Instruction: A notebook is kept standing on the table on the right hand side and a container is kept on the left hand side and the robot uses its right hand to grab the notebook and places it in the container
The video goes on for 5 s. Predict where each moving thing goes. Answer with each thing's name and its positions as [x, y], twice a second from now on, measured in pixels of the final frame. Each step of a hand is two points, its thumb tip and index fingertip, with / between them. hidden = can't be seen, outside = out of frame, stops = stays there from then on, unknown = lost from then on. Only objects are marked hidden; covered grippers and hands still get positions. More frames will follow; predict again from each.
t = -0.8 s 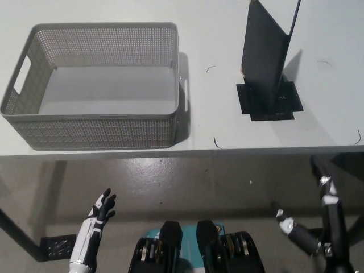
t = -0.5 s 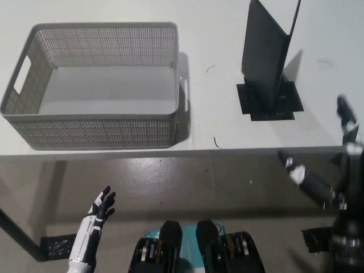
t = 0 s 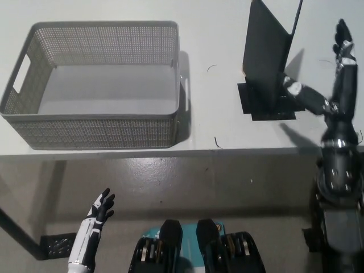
black notebook: [268, 50] [267, 49] [271, 55] [280, 51] [273, 9] [153, 0] [113, 8] [114, 28] [102, 43] [95, 67] [96, 86]
left robot hand: [109, 200]/[108, 189] [108, 203]/[108, 191] [107, 204]/[107, 192] [107, 207]/[106, 195] [107, 211]/[106, 199] [113, 213]/[114, 201] [119, 212]/[120, 200] [121, 207]/[123, 196] [122, 207]/[124, 195] [123, 208]/[125, 197] [123, 211]/[125, 199]
right robot hand: [279, 75]/[342, 20] [253, 66]/[305, 30] [249, 61]/[286, 40] [267, 48]/[290, 37] [263, 8]/[284, 6] outside [103, 0]/[132, 0] [106, 17]/[127, 0] [103, 36]/[122, 2] [101, 46]/[119, 3] outside

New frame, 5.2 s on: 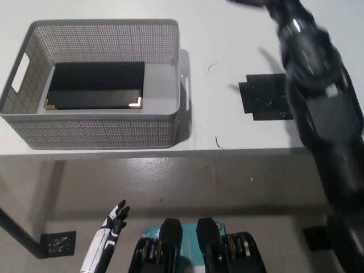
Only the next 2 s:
left robot hand: [123, 212]/[125, 200] [123, 213]/[124, 201] [122, 208]/[123, 196] [125, 191]/[126, 180] [125, 191]/[126, 180]
right robot hand: [216, 0]/[262, 0] [267, 167]/[305, 114] [254, 235]/[286, 189] [255, 221]/[285, 177] [258, 220]/[285, 177]

